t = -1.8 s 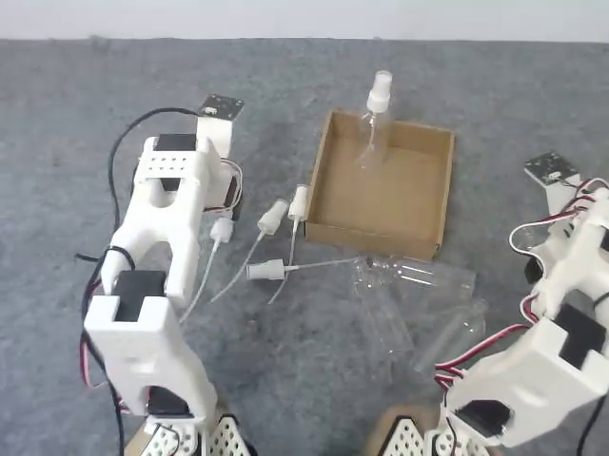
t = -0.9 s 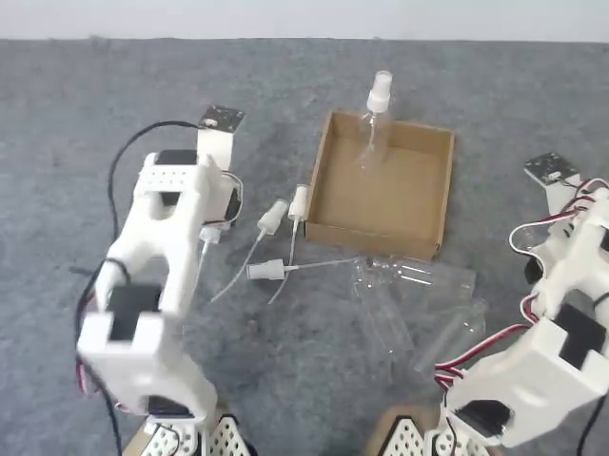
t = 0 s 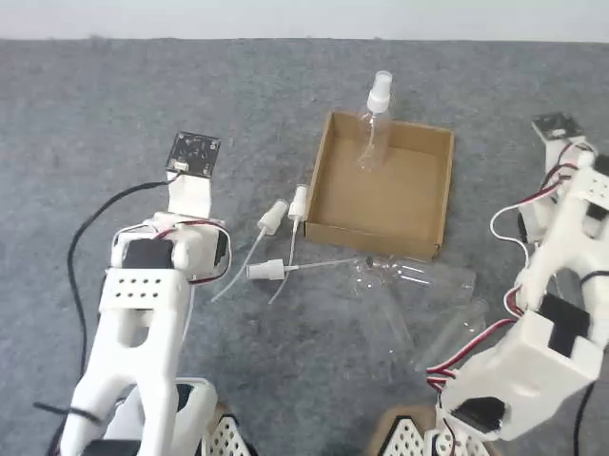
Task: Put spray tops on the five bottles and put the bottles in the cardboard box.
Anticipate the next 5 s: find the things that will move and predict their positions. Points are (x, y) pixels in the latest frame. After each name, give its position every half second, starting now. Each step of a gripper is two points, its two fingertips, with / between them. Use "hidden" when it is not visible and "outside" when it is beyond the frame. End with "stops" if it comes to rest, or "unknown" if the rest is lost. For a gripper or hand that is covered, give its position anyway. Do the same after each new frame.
white spray top with tube: (193, 271) (193, 271) (190, 266) (172, 242) (142, 201) (160, 166) (190, 159) (202, 163) (214, 166) (235, 194) (254, 218)
clear plastic bottle: hidden hidden hidden hidden (287, 260) (277, 267) (270, 270) (271, 268) (272, 265) (274, 262) (277, 260)
left gripper: (184, 231)/(207, 234) (184, 231)/(207, 234) (179, 225)/(203, 227) (155, 193)/(184, 194) (112, 154)/(149, 147) (122, 122)/(162, 110) (153, 114)/(191, 102) (168, 117)/(204, 106) (183, 121)/(218, 109) (207, 148)/(241, 142) (229, 170)/(262, 169)
right gripper: (530, 246)/(562, 235) (521, 256)/(555, 248) (505, 249)/(539, 244) (424, 233)/(461, 218) (319, 253)/(355, 226) (257, 274)/(293, 241) (249, 276)/(287, 241) (251, 276)/(289, 239) (253, 276)/(291, 237) (253, 273)/(287, 231) (253, 269)/(283, 225)

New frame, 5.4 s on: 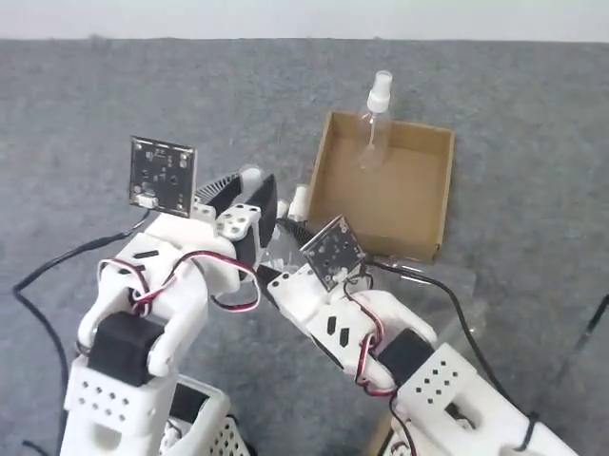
white spray top with tube: (264, 221) (265, 231) (277, 220) (276, 194) (253, 145) (264, 174) (384, 141) (435, 114) (427, 114) stops
clear plastic bottle: (282, 258) (275, 256) (286, 247) (284, 224) (263, 180) (270, 201) (381, 172) (427, 144) (422, 145) stops
left gripper: (239, 174)/(273, 174) (200, 145)/(240, 147) (196, 152)/(235, 155) (199, 173)/(245, 181) (212, 215)/(276, 235) (217, 214)/(280, 238) (218, 217)/(283, 236) (190, 213)/(208, 215) (189, 212)/(196, 213) stops
right gripper: (257, 267)/(280, 219) (243, 248)/(279, 219) (255, 237)/(293, 209) (254, 213)/(294, 187) (233, 171)/(276, 145) (234, 191)/(281, 168) (355, 152)/(404, 143) (409, 119)/(454, 117) (402, 112)/(445, 113) (402, 118)/(444, 119) (402, 120)/(443, 120)

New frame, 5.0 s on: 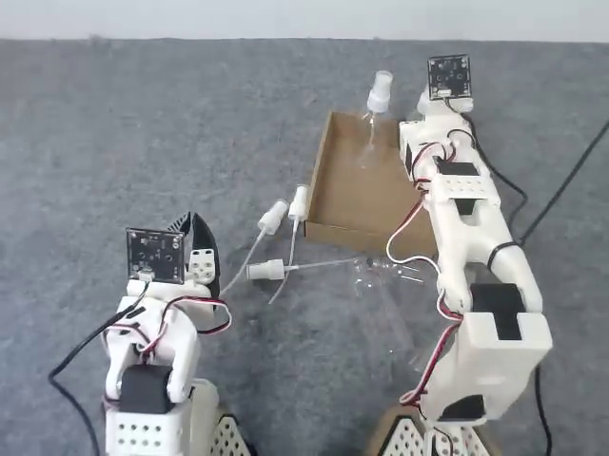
white spray top with tube: (425, 117) hidden hidden (435, 127) hidden (435, 130) stops
clear plastic bottle: (453, 335) (453, 335) (453, 335) (453, 335) (453, 335) (453, 335) (453, 335) (453, 335) (453, 335) (484, 332) (515, 328)
right gripper: (402, 120)/(443, 120) (403, 118)/(454, 117) (407, 113)/(464, 111) (414, 103)/(472, 101) (422, 109)/(479, 105) (433, 151)/(488, 146) (439, 207)/(490, 206) (441, 260)/(487, 267) (443, 313)/(483, 328) (478, 310)/(515, 325) (512, 307)/(546, 322)

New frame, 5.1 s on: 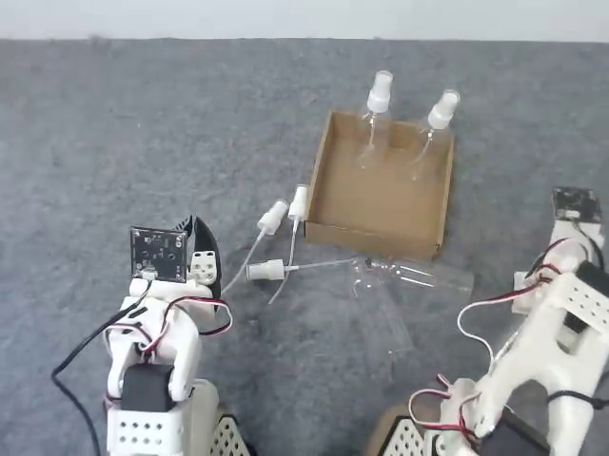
clear plastic bottle: (521, 328) hidden hidden hidden hidden (568, 331) (563, 326) hidden hidden hidden hidden
left gripper: (191, 215)/(198, 216) (214, 210)/(227, 214) (236, 205)/(256, 212) (255, 203)/(282, 214) (260, 207)/(281, 217) (253, 208)/(272, 218) (215, 220)/(236, 227) (203, 230)/(225, 236) stops
right gripper: (519, 306)/(552, 321) (526, 305)/(560, 313) (534, 304)/(569, 304) (538, 304)/(574, 300) (540, 304)/(576, 307) (550, 308)/(586, 312) (546, 300)/(582, 303) (528, 282)/(562, 277) (530, 276)/(563, 265) (533, 270)/(563, 252) (533, 256)/(564, 242)

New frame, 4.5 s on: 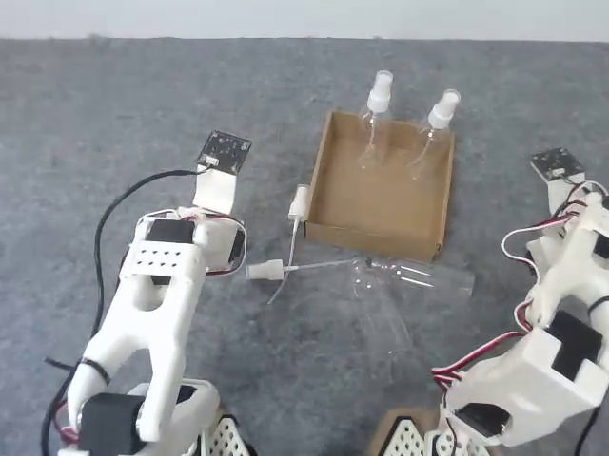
white spray top with tube: hidden hidden hidden hidden hidden hidden hidden (150, 152) (179, 175) (207, 197) (233, 219)
left gripper: (205, 234)/(226, 239) (205, 234)/(226, 239) (205, 234)/(226, 239) (204, 233)/(226, 238) (179, 195)/(206, 199) (151, 157)/(181, 156) (123, 120)/(157, 114) (107, 96)/(144, 86) (143, 122)/(177, 115) (179, 149)/(210, 144) (212, 174)/(240, 172)
right gripper: (533, 270)/(563, 252) (533, 256)/(564, 242) (521, 260)/(554, 250) (516, 264)/(554, 254) (487, 195)/(530, 196) (397, 221)/(438, 210) (306, 248)/(345, 225) (234, 270)/(270, 237) (236, 276)/(266, 238) (238, 282)/(262, 239) (239, 287)/(259, 241)

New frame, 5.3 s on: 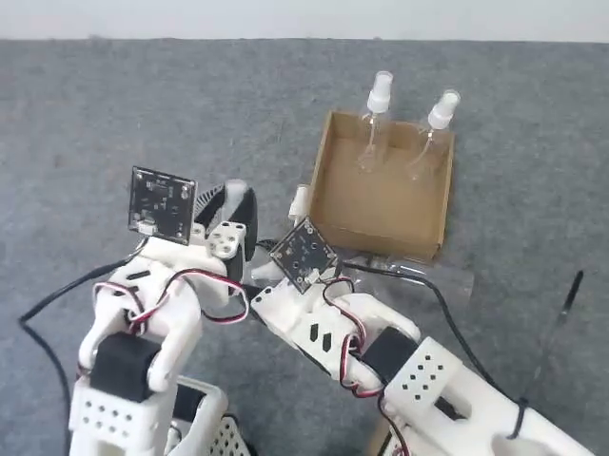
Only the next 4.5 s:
white spray top with tube: (242, 230) (241, 238) (244, 242) (255, 230) (281, 182) (257, 142) (278, 147) (299, 153) (331, 140) (339, 133)
clear plastic bottle: (264, 273) (265, 271) (268, 267) (277, 254) (292, 212) (268, 173) (285, 178) (301, 182) (328, 168) (336, 161)
left gripper: (225, 184)/(252, 187) (216, 177)/(242, 179) (218, 174)/(243, 178) (224, 179)/(252, 185) (187, 188)/(229, 191) (227, 220)/(284, 238) (227, 219)/(274, 233) (226, 217)/(265, 227) (222, 215)/(250, 220) (221, 216)/(245, 220)
right gripper: (239, 286)/(259, 242) (238, 287)/(259, 242) (241, 283)/(263, 238) (250, 262)/(275, 223) (256, 199)/(301, 174) (238, 164)/(284, 142) (255, 164)/(303, 143) (272, 164)/(322, 144) (302, 146)/(352, 133) (311, 137)/(359, 128)

